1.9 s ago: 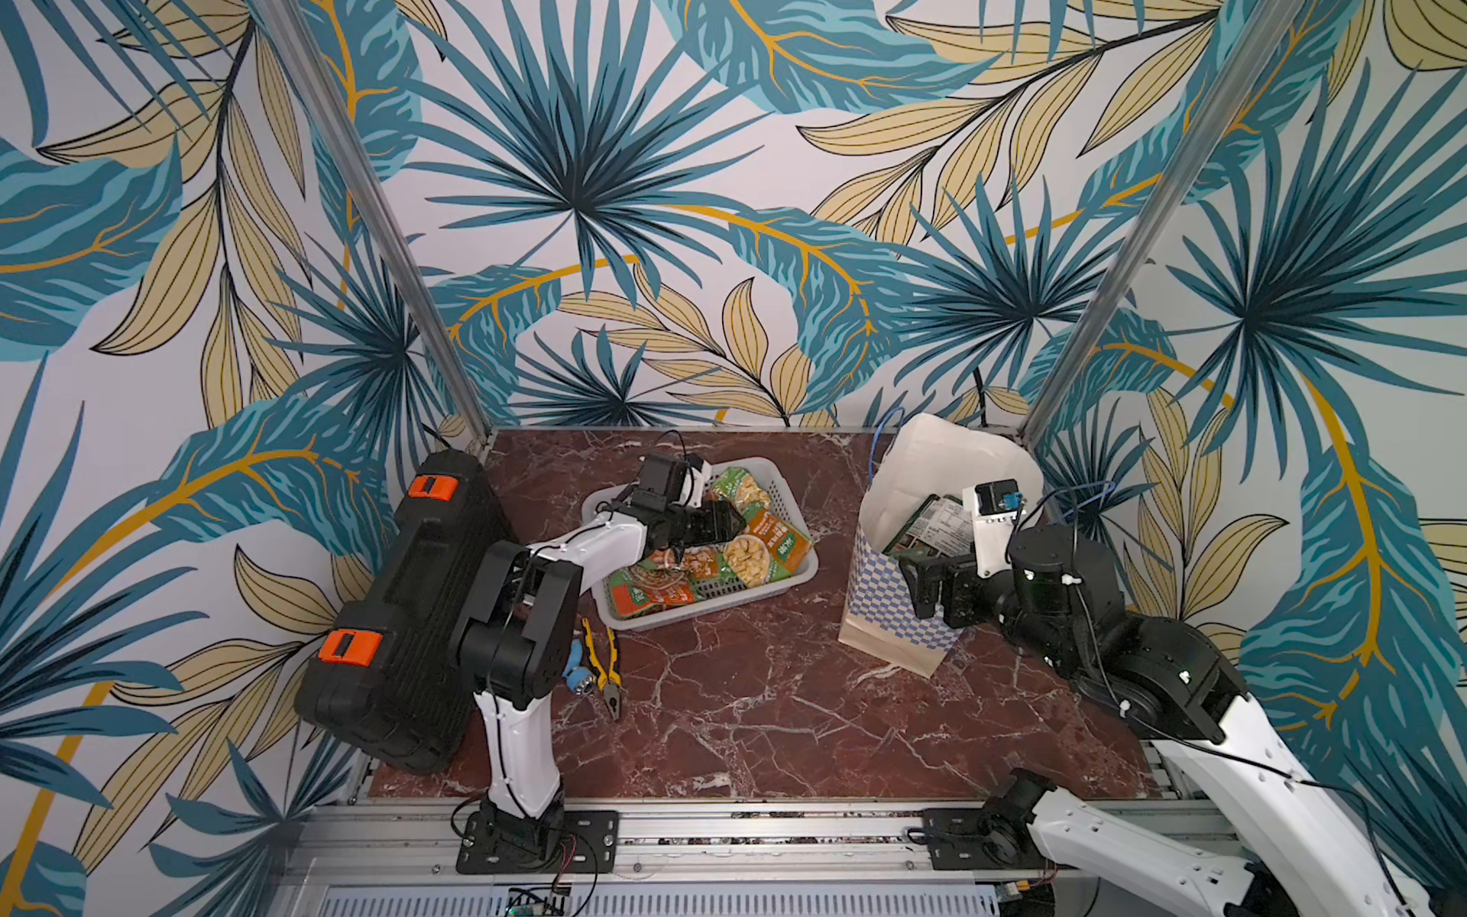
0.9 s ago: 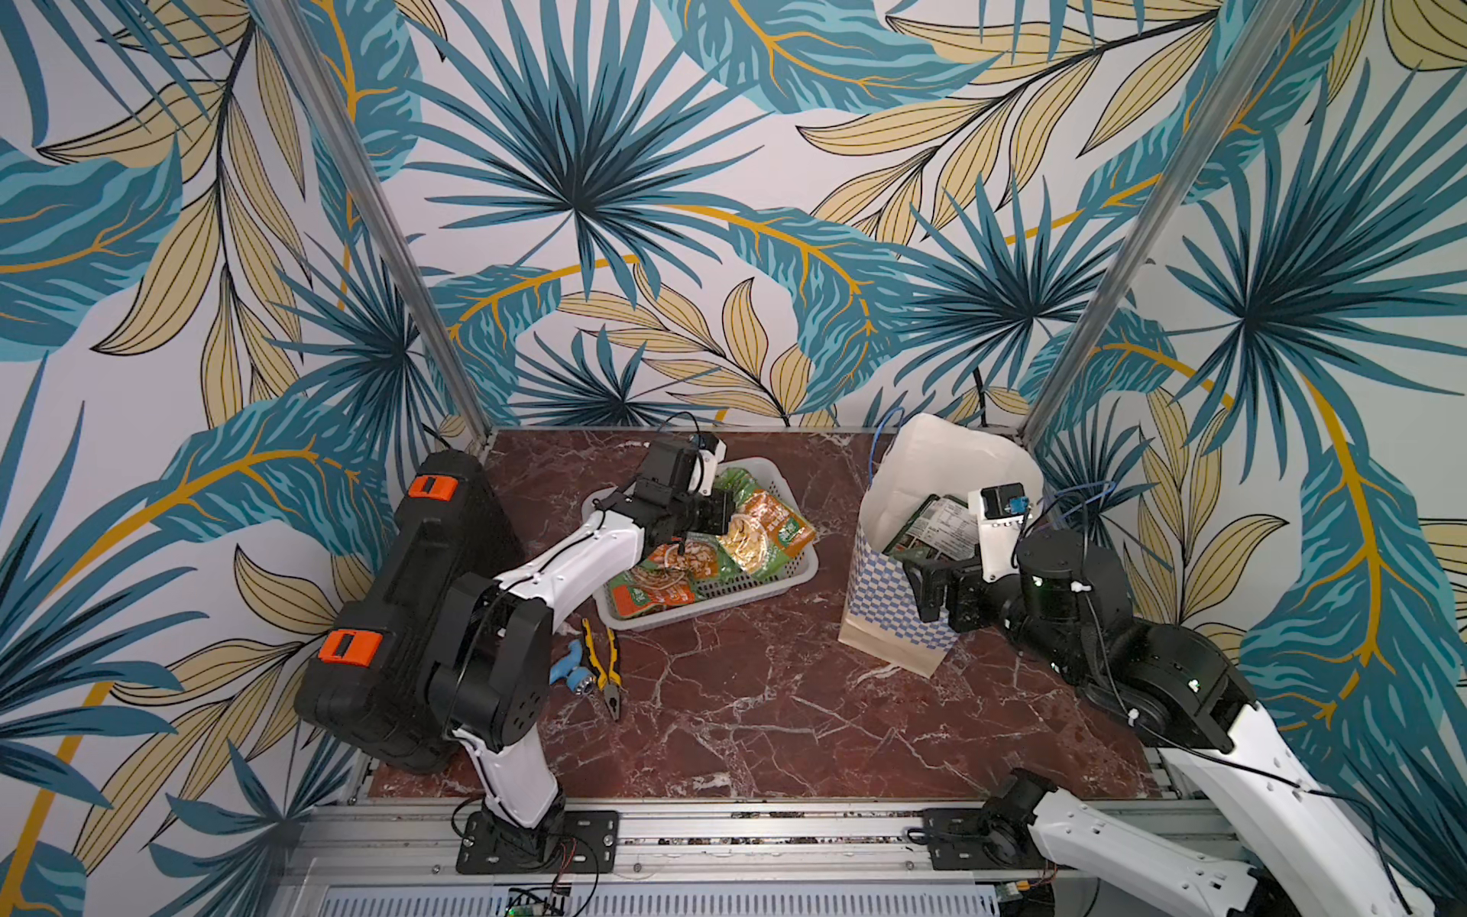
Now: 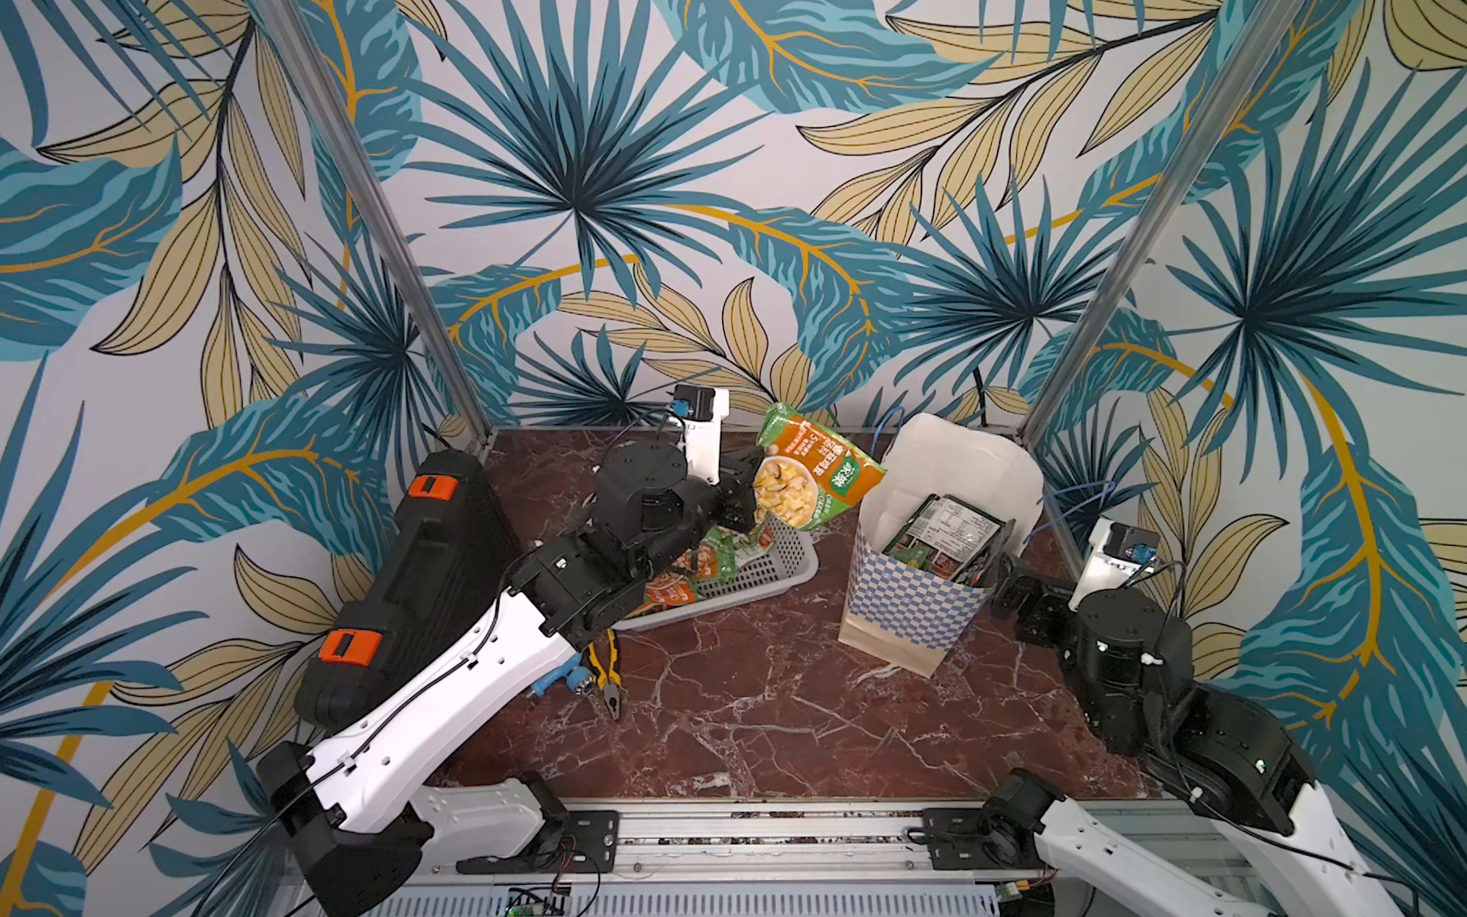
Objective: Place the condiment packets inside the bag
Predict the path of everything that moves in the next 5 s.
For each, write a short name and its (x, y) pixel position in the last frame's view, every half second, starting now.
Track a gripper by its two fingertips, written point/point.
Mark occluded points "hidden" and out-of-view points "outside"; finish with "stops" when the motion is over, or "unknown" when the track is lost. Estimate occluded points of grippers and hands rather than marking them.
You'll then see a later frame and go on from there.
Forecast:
green and orange cream soup packet: (811, 470) (944, 461) hidden (921, 548) stops
green and yellow soup packet: hidden (736, 502) (736, 502) (736, 502) (737, 502) (739, 503) (740, 504) (740, 503) (742, 486) (785, 449) (863, 448)
left gripper: (761, 475)/(754, 504) (896, 477)/(887, 507) (947, 501)/(930, 536) (905, 511)/(885, 563) (795, 523)/(782, 573) (740, 517)/(734, 557) (724, 495)/(722, 527) (731, 491)/(733, 516) (724, 486)/(723, 505) (766, 468)/(761, 491) (844, 464)/(834, 493)
right gripper: (1006, 562)/(995, 612) (1036, 569)/(1022, 619) (1039, 575)/(1026, 627) (999, 571)/(992, 625) (918, 570)/(931, 627) (883, 575)/(905, 632) (880, 582)/(905, 640) (881, 582)/(906, 640) (897, 581)/(918, 640) (959, 576)/(960, 632) (996, 579)/(986, 631)

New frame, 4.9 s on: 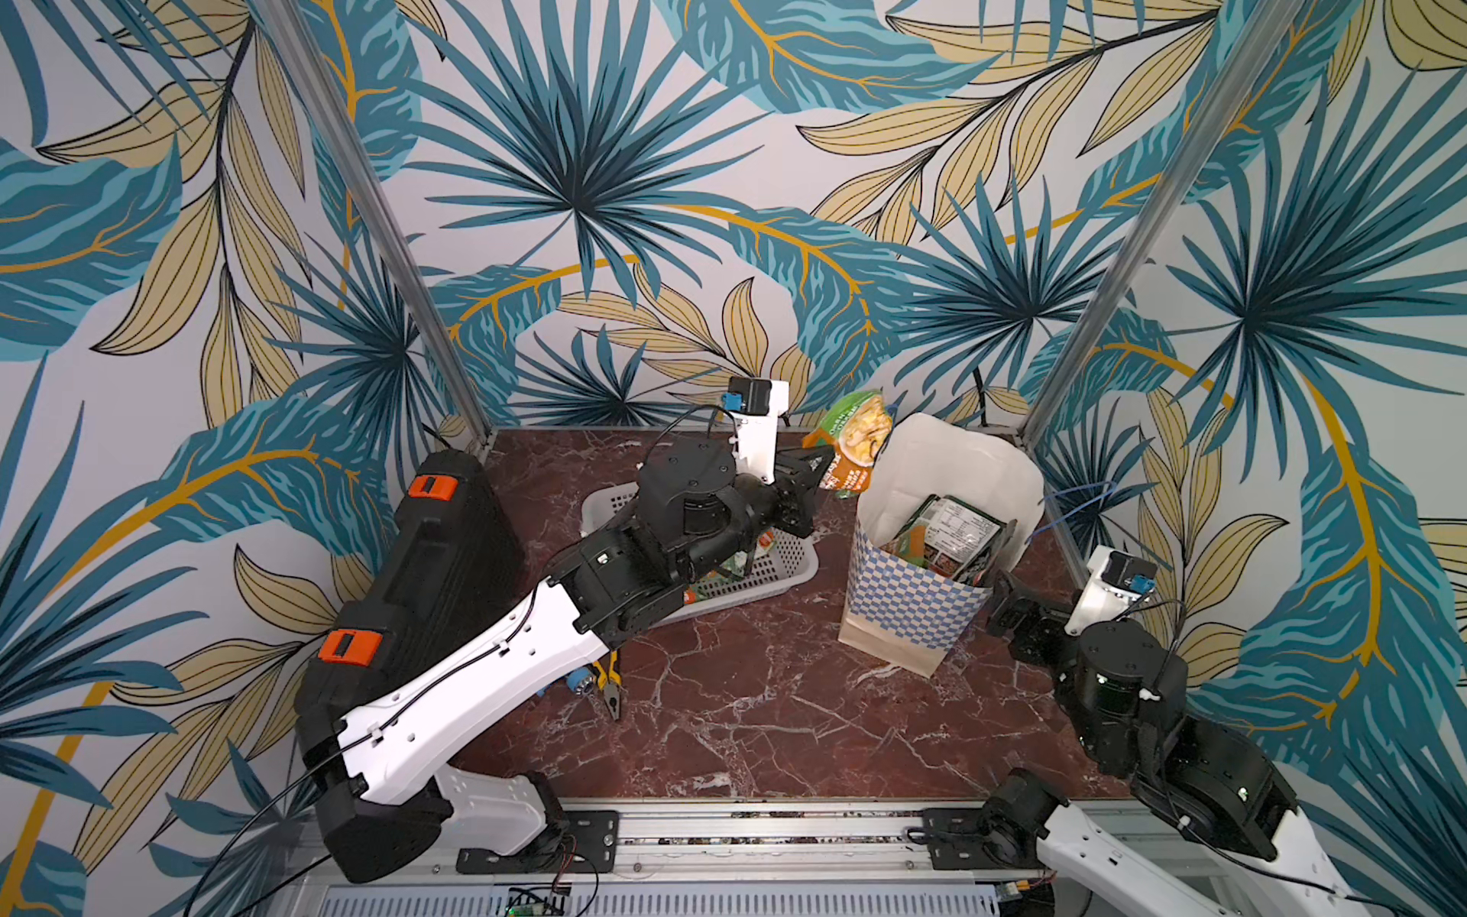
green and yellow soup packet: (848, 442) (921, 470) (901, 546) (903, 557) hidden hidden hidden (901, 557) stops
red and green soup packet: (653, 591) (653, 591) hidden (653, 591) (653, 591) (653, 591) (657, 591) (674, 589) stops
left gripper: (828, 458)/(816, 488) (912, 488)/(905, 514) (924, 472)/(905, 530) (768, 497)/(761, 555) (656, 525)/(662, 569) (628, 533)/(642, 571) (629, 536)/(645, 569) (642, 537)/(655, 564) (642, 539)/(653, 564) (639, 539)/(651, 566) (628, 543)/(642, 571)
right gripper: (997, 578)/(988, 630) (990, 582)/(981, 635) (974, 585)/(970, 640) (901, 582)/(921, 644) (834, 575)/(871, 633) (735, 593)/(770, 628) (680, 591)/(707, 619) (651, 595)/(676, 621) (649, 589)/(674, 617) (658, 580)/(683, 608) (644, 575)/(667, 605)

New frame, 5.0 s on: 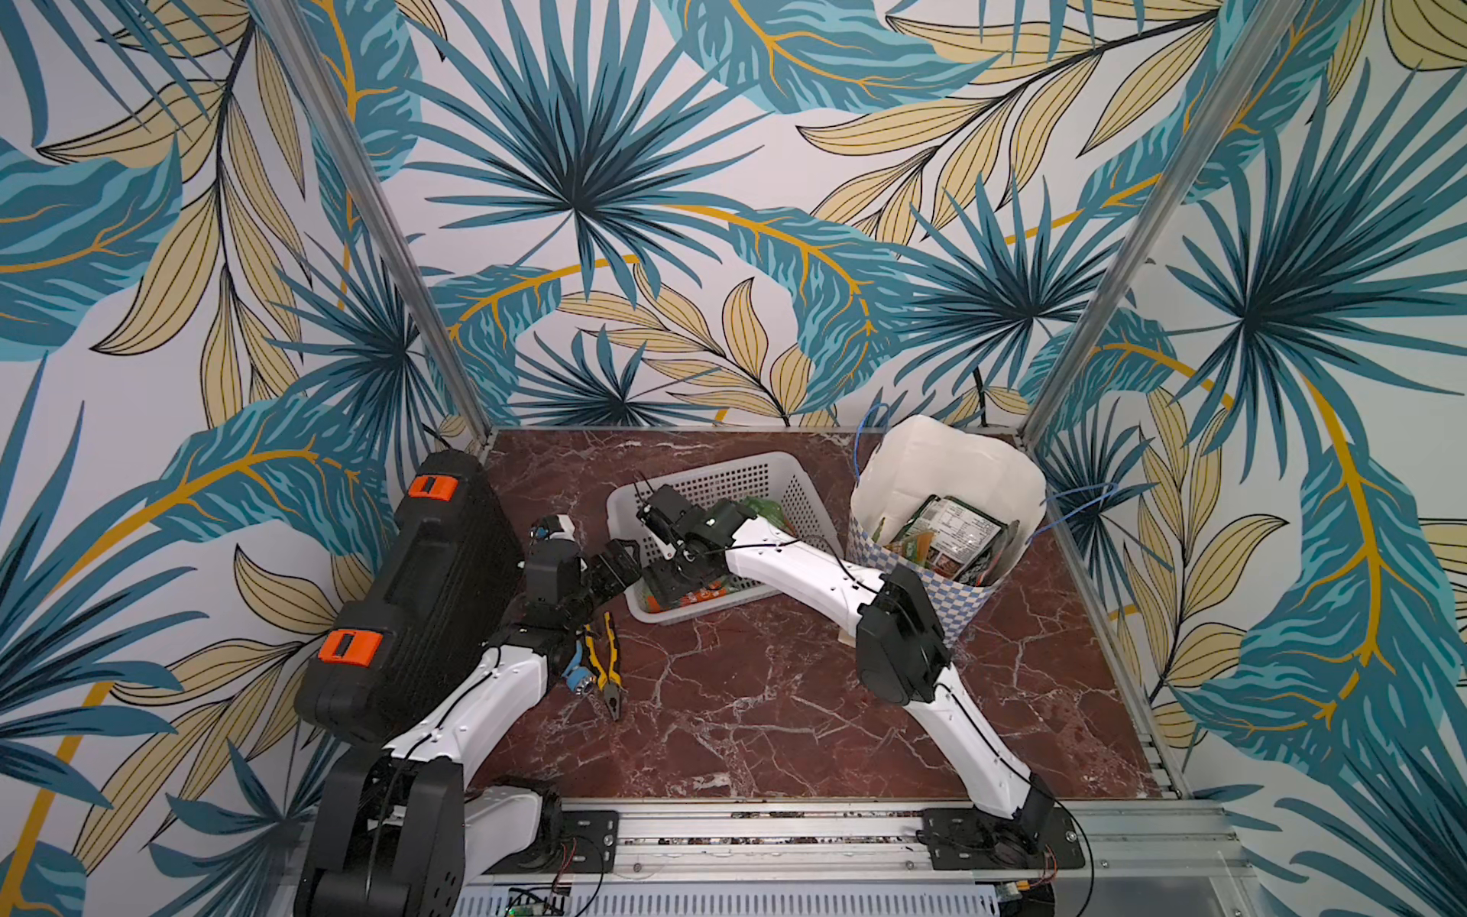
red and green soup packet: (701, 571) (696, 578) (697, 578) (692, 559) (690, 562) (705, 547) (730, 502) (833, 452) (915, 453) (915, 544) (926, 557)
left gripper: (628, 543)/(642, 571) (630, 541)/(644, 571) (633, 536)/(642, 573) (660, 541)/(665, 578) (665, 539)/(667, 578) (660, 534)/(665, 573) (655, 534)/(661, 575) (668, 542)/(672, 583) (691, 540)/(691, 583) (702, 543)/(702, 586) (707, 540)/(705, 578)
right gripper: (644, 575)/(667, 605) (654, 579)/(682, 607) (672, 530)/(694, 564) (697, 548)/(713, 578) (688, 559)/(699, 589) (705, 523)/(714, 551) (750, 495)/(756, 524) (853, 480)/(854, 510) (911, 473)/(915, 505) (907, 468)/(921, 526) (901, 502)/(908, 550)

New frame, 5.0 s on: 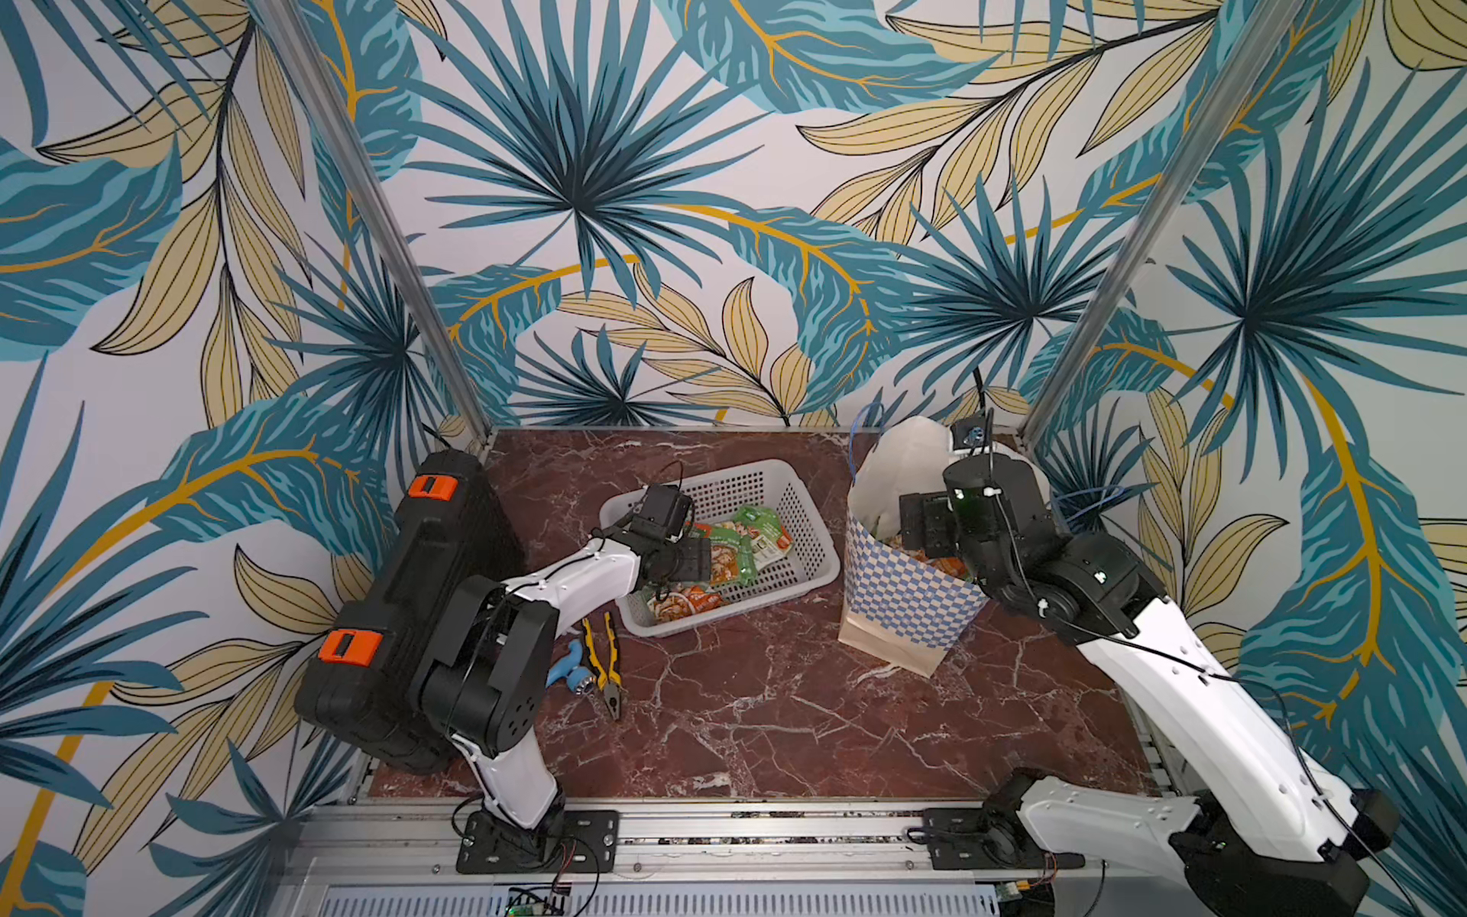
red and green soup packet: (711, 555) (713, 555) (713, 546) (728, 523) (778, 484) (895, 449) (918, 488) (905, 531) stops
left gripper: (708, 541)/(706, 580) (693, 530)/(691, 556) (684, 515)/(681, 538) (691, 502)/(688, 527) (741, 489)/(736, 518) (848, 471)/(841, 505) (893, 465)/(886, 505) (800, 474)/(798, 531) (686, 515)/(694, 560) (639, 541)/(653, 578) (644, 545)/(658, 580)
right gripper: (901, 500)/(908, 548) (905, 530)/(912, 580) (901, 536)/(910, 587) (901, 544)/(912, 594) (940, 545)/(938, 595) (985, 543)/(972, 592) (995, 559)/(981, 607) (919, 557)/(924, 611) (802, 559)/(821, 605) (716, 569)/(739, 608) (685, 603)/(708, 637)

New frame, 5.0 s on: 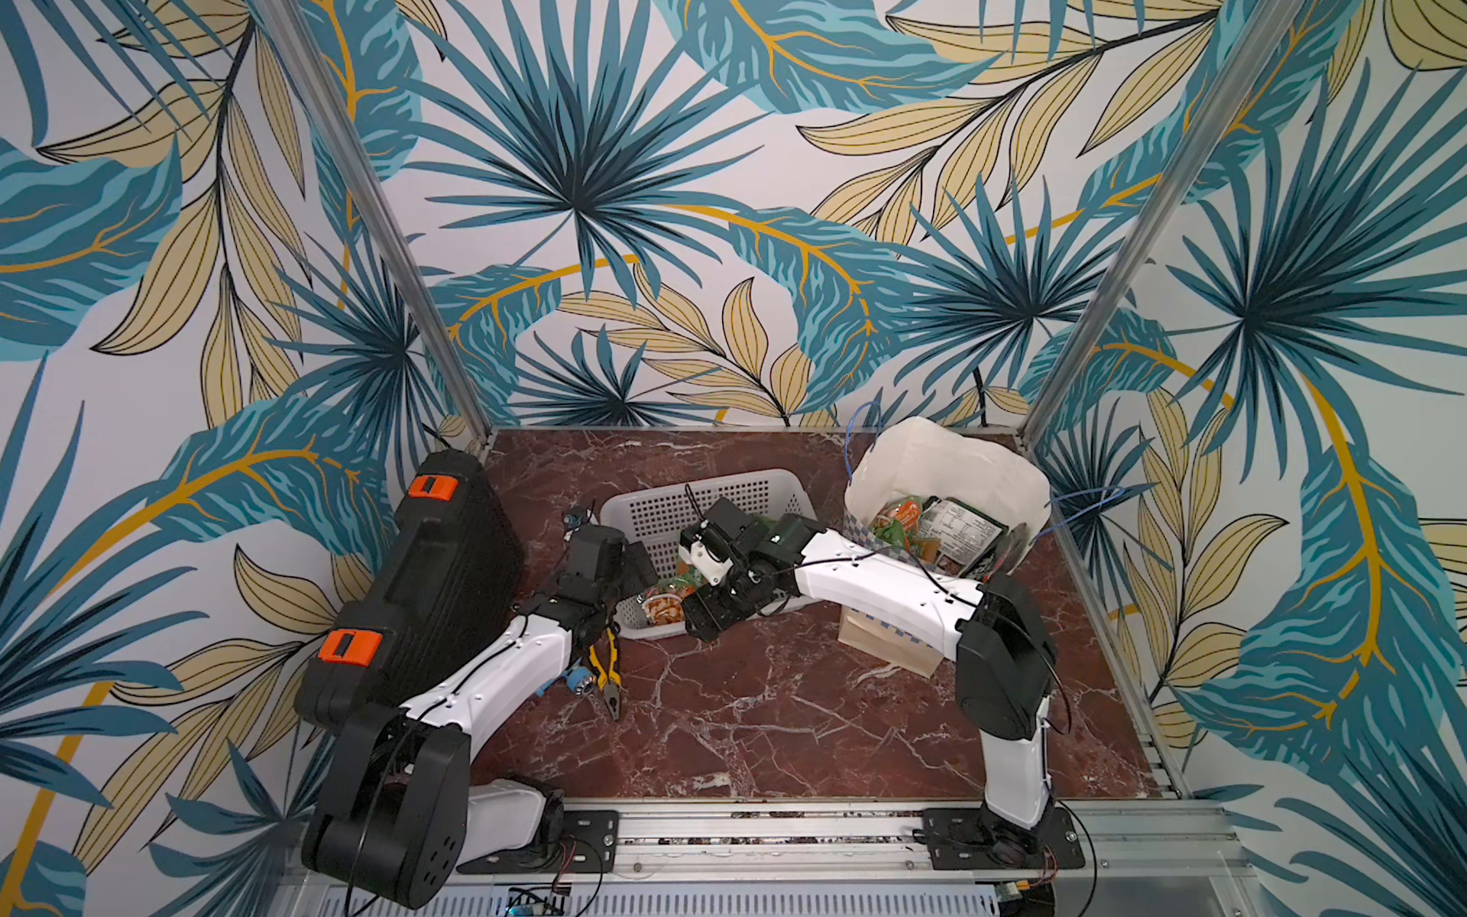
green and orange soup packet: (718, 566) hidden (720, 594) (720, 594) (719, 594) (714, 592) (711, 577) (713, 530) (715, 484) (814, 451) (907, 454)
white plastic basket: (713, 552) (713, 582) stops
right gripper: (683, 605)/(706, 640) (656, 646)/(676, 681) (694, 578)/(718, 612) (703, 588)/(726, 616) (704, 585)/(728, 615) (712, 590)/(734, 618) (713, 593)/(729, 616) (726, 555)/(740, 578) (738, 520)/(750, 536) (828, 490)/(842, 507) (913, 495)/(919, 522)

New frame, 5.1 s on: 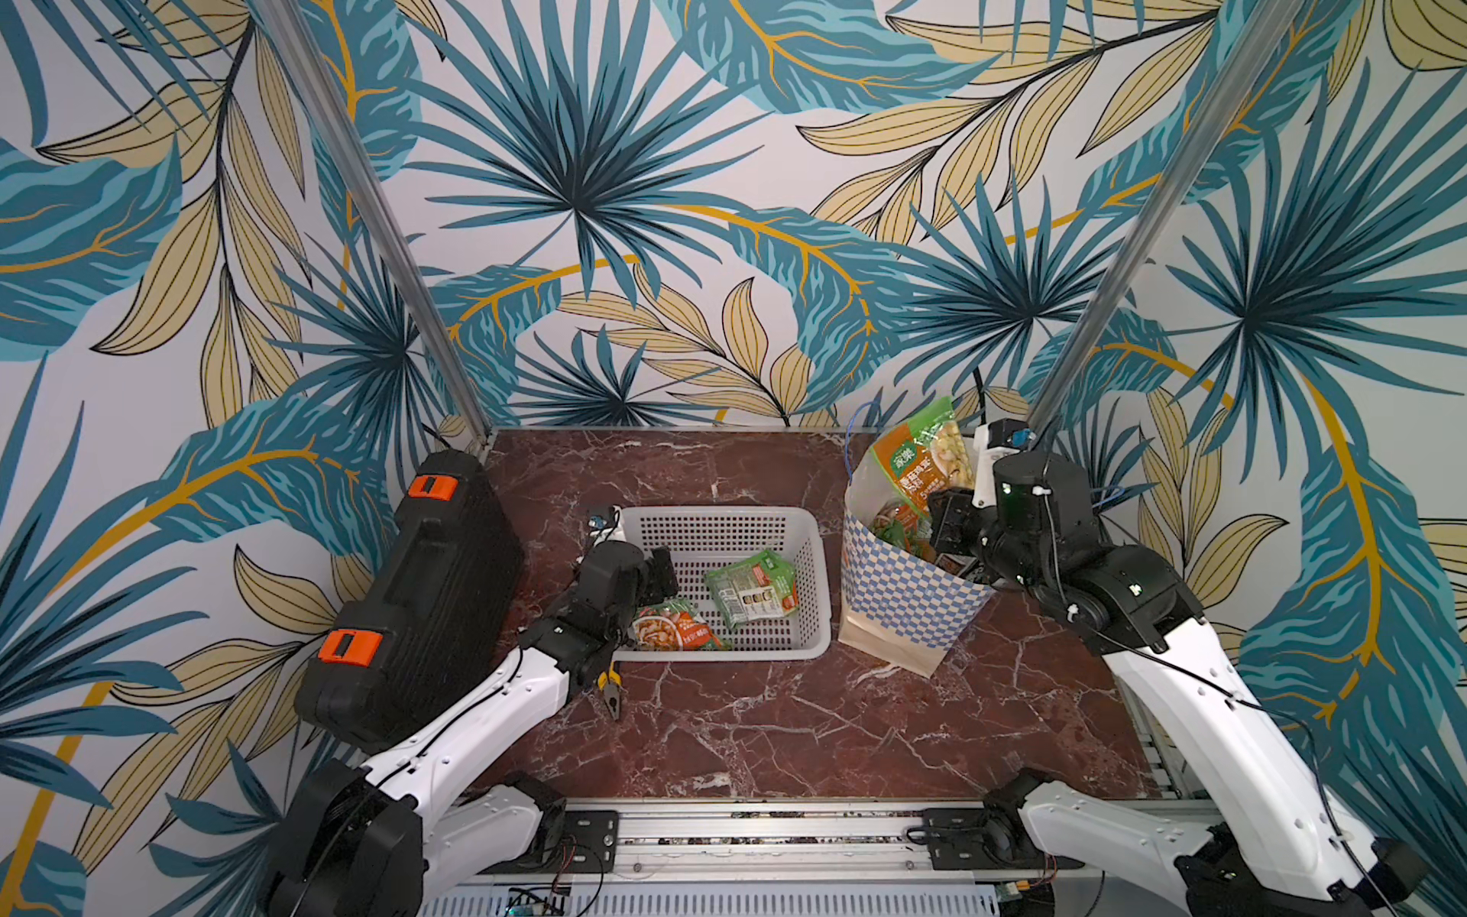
green and orange soup packet: (924, 456) (904, 521) (908, 525) stops
red and green soup packet: (672, 628) (672, 628) (672, 628) (672, 628) (672, 626) (676, 610) (713, 550) (816, 516) (886, 496) (925, 499) (917, 539)
left gripper: (667, 550)/(676, 591) (687, 545)/(692, 589) (700, 548)/(700, 592) (691, 584)/(669, 617) (694, 610)/(672, 628) (694, 594)/(674, 608) (718, 534)/(713, 559) (805, 509)/(795, 541) (883, 482)/(868, 515) (943, 466)/(920, 506) (974, 468)/(940, 520)
right gripper: (928, 497)/(933, 527) (913, 500)/(921, 548) (905, 534)/(921, 587) (899, 564)/(921, 619) (899, 571)/(924, 626) (899, 571)/(924, 626) (908, 575)/(933, 635) (933, 580)/(951, 642) (939, 580)/(956, 642) (947, 583)/(963, 646) (958, 589)/(976, 656)

